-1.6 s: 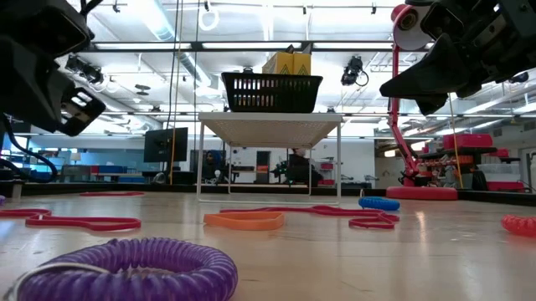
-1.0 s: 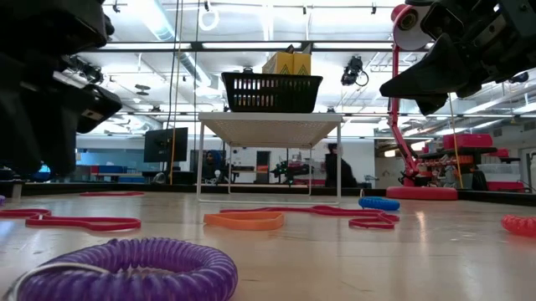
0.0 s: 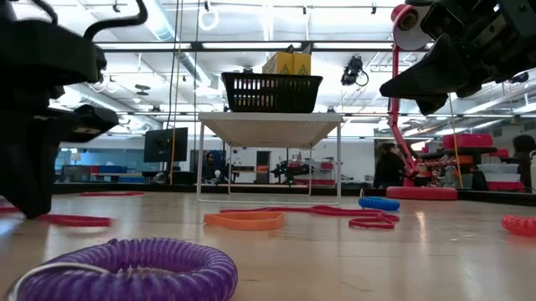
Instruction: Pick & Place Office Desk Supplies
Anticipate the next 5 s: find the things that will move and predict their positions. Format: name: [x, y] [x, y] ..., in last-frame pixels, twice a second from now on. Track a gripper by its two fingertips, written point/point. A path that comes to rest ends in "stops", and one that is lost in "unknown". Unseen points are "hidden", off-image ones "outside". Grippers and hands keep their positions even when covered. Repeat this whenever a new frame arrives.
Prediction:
red rubber band: [50, 217] [71, 187] [92, 156] [111, 126] [129, 98] [146, 69] hidden hidden hidden hidden hidden
robot's left gripper: [40, 215]/[40, 215] [91, 116]/[91, 116] [95, 108]/[94, 108] [108, 114]/[108, 114] [112, 94]/[111, 94] [146, 42]/[146, 42] [178, 36]/[178, 36] [210, 38]/[210, 38] [251, 66]/[251, 66] [268, 103]/[269, 103] [259, 91]/[263, 90]

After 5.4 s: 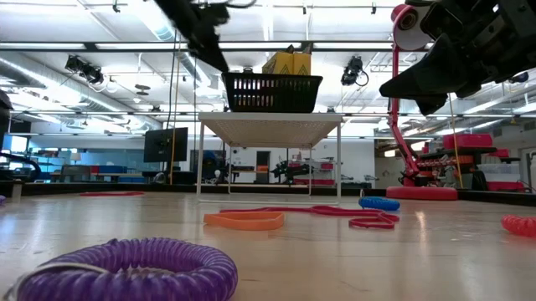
blue spiral wrist coil: [379, 203] [379, 203] [379, 203] [379, 203] [379, 203] [372, 203] [363, 202] [362, 202] [358, 202] [368, 195] [343, 119]
robot's left gripper: [229, 73]/[229, 72] [190, 83]/[190, 83] [178, 91]/[178, 91] stops
robot's right gripper: [381, 91]/[381, 92] [381, 91]/[381, 91] [381, 91]/[381, 91] [380, 88]/[380, 88] [370, 83]/[370, 84] [391, 139]/[393, 144] [385, 202]/[398, 205] [372, 194]/[385, 201] [364, 202]/[374, 207] [370, 194]/[371, 195] [375, 101]/[377, 101]

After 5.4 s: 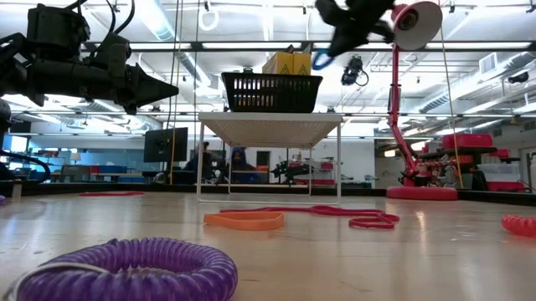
robot's left gripper: [178, 91]/[178, 91] [178, 91]/[178, 91] [178, 91]/[178, 91] [178, 91]/[178, 91] [178, 91]/[178, 91] [178, 91]/[178, 91] [178, 91]/[178, 91] [178, 91]/[178, 91] [178, 83]/[178, 83] [178, 77]/[178, 77] [171, 94]/[169, 93]
robot's right gripper: [329, 56]/[331, 56] [274, 75]/[276, 75] [267, 86]/[273, 87] [274, 54]/[282, 57] [329, 60]/[329, 61] [368, 89]/[368, 89] [376, 84]/[375, 85] [376, 85]/[375, 86] [379, 87]/[378, 88] [363, 67]/[362, 68] [378, 102]/[377, 102]

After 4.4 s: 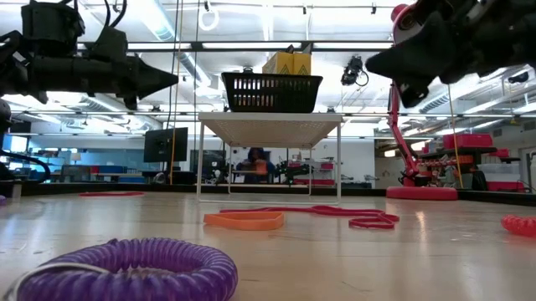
red rubber band: hidden hidden hidden hidden hidden hidden hidden [94, 27] [154, 37] [190, 41] [221, 23]
robot's left gripper: [178, 79]/[178, 79] [173, 90]/[173, 89] [155, 98]/[154, 97] [132, 93]/[120, 87] [14, 114]/outside outside outside [77, 13]/[76, 13] [139, 8]/[139, 8] [185, 16]/[185, 15] [214, 3]/[214, 3]
robot's right gripper: [367, 67]/[366, 68] [371, 100]/[371, 101] [400, 112]/[399, 112] [402, 129]/[401, 130] stops

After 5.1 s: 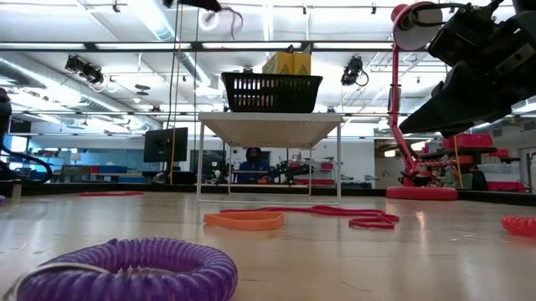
robot's left gripper: [221, 11]/[221, 11] [242, 75]/[242, 75] [256, 98]/[257, 98] [258, 89]/[262, 88] [243, 88]/[244, 87] [224, 77]/[224, 76] [195, 71]/[195, 70] [184, 85]/[184, 84] stops
robot's right gripper: [402, 129]/[401, 130] [402, 129]/[400, 130] [402, 129]/[401, 130] [402, 129]/[401, 130] [402, 129]/[401, 130] [402, 129]/[400, 130] [393, 128]/[391, 128] [369, 72]/[368, 74] [383, 91]/[383, 92] [429, 136]/[413, 145] [366, 196]/[372, 195]

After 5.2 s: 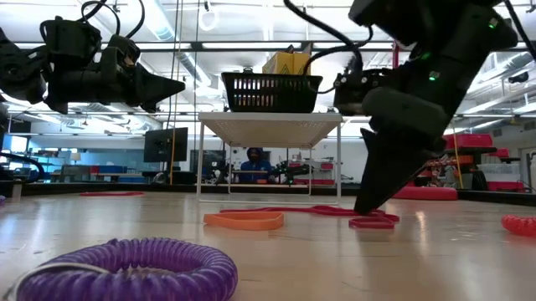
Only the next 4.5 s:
red rubber band: [363, 217] [331, 157] [297, 85] [276, 37] hidden hidden hidden hidden hidden hidden
robot's right gripper: [358, 215]/[365, 213] [345, 187]/[345, 188] outside [268, 31]/[268, 31] [259, 78]/[259, 78] [261, 84]/[261, 84] [264, 91]/[264, 91] [264, 98]/[267, 98] [266, 103]/[270, 104] [272, 96]/[274, 97]

